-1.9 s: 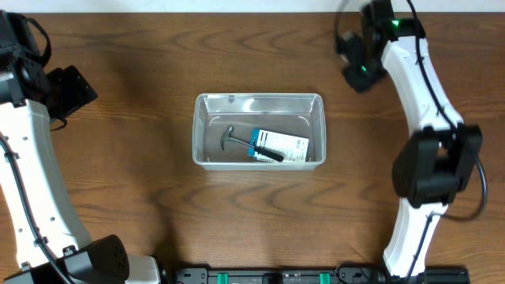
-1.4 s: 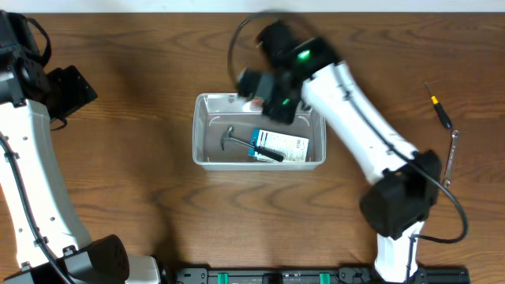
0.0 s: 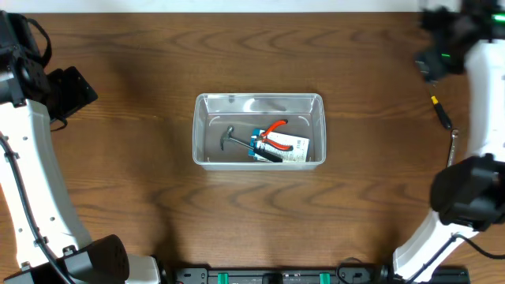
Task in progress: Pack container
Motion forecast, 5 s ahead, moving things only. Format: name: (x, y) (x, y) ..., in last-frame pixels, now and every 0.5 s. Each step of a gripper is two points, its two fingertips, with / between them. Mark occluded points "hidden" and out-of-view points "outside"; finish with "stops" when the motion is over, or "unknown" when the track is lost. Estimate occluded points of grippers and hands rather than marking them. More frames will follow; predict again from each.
black and yellow screwdriver: (440, 109) (440, 109) (440, 109) (440, 109) (440, 109) (437, 107) (402, 74) (313, 67) (251, 136) (240, 137) (234, 135)
robot's right gripper: (426, 72)/(461, 58) (451, 98)/(483, 89) (430, 118)/(455, 111) (432, 117)/(455, 112) (434, 118)/(451, 115) (439, 117)/(447, 115) (403, 94)/(408, 92) (282, 76)/(285, 71) (260, 143)/(261, 137) (271, 106)/(283, 86) (444, 73)/(495, 86)

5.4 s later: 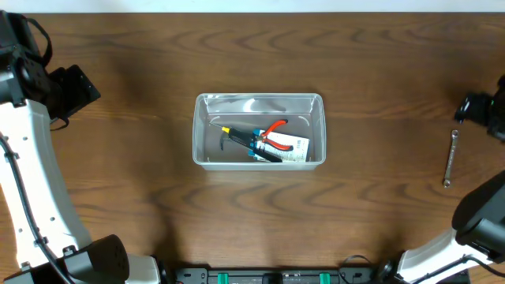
silver wrench: (451, 159) (451, 159) (451, 159) (450, 159) (449, 159) (387, 147) (326, 135) (264, 124) (260, 126) (256, 114) (256, 114)
robot's left gripper: (40, 122)/(84, 95) (40, 123)/(84, 96) (41, 123)/(85, 96) (41, 123)/(85, 96) (41, 123)/(85, 96) (41, 123)/(85, 96) (41, 123)/(85, 97) (44, 122)/(88, 97) (57, 116)/(103, 95) (108, 15)/(157, 11) (124, 70)/(169, 68)
robot's right gripper: (460, 124)/(503, 142) (442, 140)/(480, 154) (435, 144)/(470, 156) (446, 145)/(459, 150) (450, 147)/(455, 148) (431, 105)/(433, 105) (283, 70)/(285, 68) (252, 123)/(253, 121) (254, 113)/(262, 94) (353, 16)/outside (405, 39)/(451, 35)

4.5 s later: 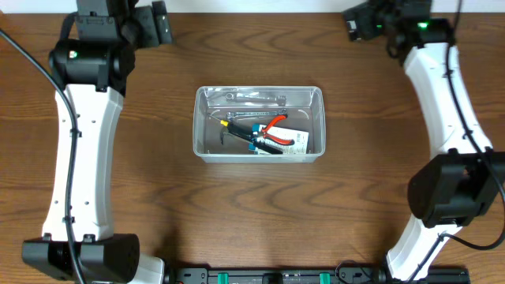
robot's left gripper: (108, 15)/(157, 11) (124, 70)/(169, 68) (130, 149)/(175, 149) (124, 151)/(171, 150) (130, 163)/(175, 164) (135, 191)/(177, 193) (135, 200)/(176, 203) (135, 200)/(176, 203) (135, 200)/(176, 203) (135, 200)/(176, 203) (122, 174)/(167, 170)
robot's right gripper: (353, 16)/outside (405, 39)/(451, 35) (371, 121)/(415, 117) (370, 140)/(412, 142) (370, 139)/(412, 143) (383, 155)/(429, 160) (386, 149)/(433, 154) (383, 153)/(427, 161) (373, 155)/(416, 159) stops

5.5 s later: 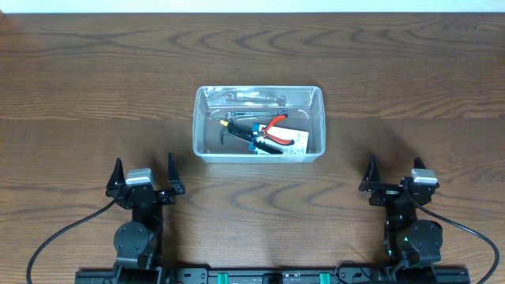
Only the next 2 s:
robot's left gripper: (124, 160)/(168, 155) (139, 159)/(182, 161) (145, 159)/(187, 163) stops

